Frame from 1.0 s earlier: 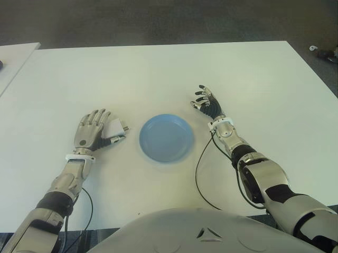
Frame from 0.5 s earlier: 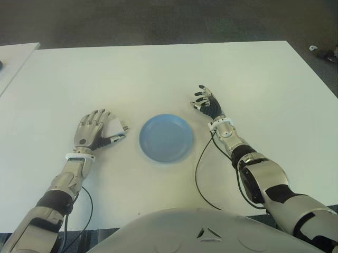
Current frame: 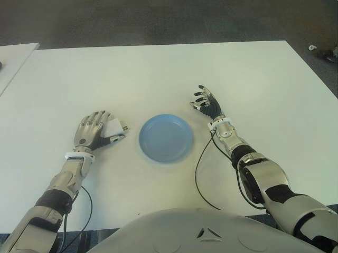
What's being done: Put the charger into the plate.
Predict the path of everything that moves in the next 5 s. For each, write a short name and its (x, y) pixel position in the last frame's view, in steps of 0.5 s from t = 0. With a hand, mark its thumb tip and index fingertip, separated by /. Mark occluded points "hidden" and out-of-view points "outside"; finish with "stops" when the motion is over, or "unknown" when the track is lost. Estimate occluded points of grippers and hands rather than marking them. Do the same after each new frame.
white charger: (115, 128) (115, 128) (115, 128) (115, 128) (114, 127) (114, 126) (114, 127) (116, 128) (121, 123) (132, 119) (146, 123)
left robot hand: (125, 136)/(110, 114) (125, 136)/(111, 115) (125, 135)/(112, 115) (125, 135)/(112, 115) (125, 135)/(111, 116) (124, 133)/(108, 117) (126, 135)/(110, 119) (128, 136)/(113, 120) (133, 132)/(117, 114) (144, 129)/(128, 109) (157, 134)/(143, 112)

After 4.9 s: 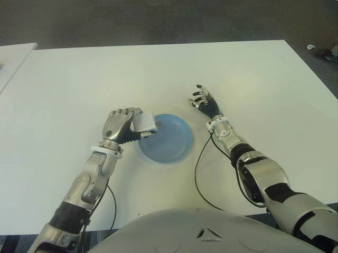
white charger: (145, 122) (152, 126) (159, 130) (163, 132) stops
left robot hand: (156, 133)/(142, 112) (162, 137)/(150, 115) (169, 142)/(158, 118) (172, 145)/(164, 118) (171, 145)/(165, 114) (159, 130)/(151, 102) (145, 112)/(134, 88) (130, 94)/(117, 74) (123, 102)/(116, 88) (125, 104)/(120, 90) (126, 103)/(124, 91)

